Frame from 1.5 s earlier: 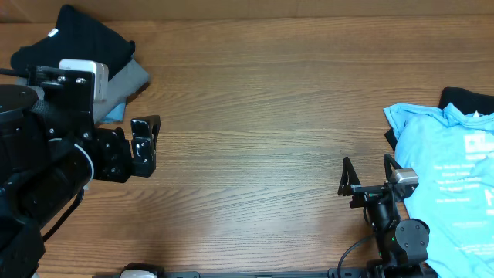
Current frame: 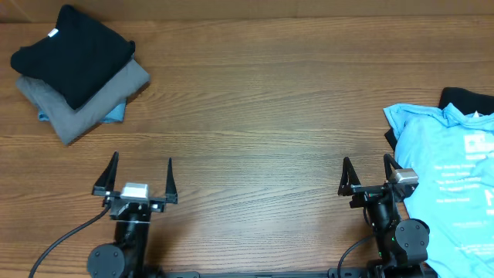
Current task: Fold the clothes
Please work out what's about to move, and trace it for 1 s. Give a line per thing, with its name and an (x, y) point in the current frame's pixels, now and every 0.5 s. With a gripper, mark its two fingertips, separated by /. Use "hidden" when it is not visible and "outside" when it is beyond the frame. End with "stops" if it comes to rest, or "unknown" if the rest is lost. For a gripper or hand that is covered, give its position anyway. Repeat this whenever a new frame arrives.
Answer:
robot's left gripper: (117, 153)/(166, 156) (134, 157)/(177, 162) (137, 161)/(180, 166)

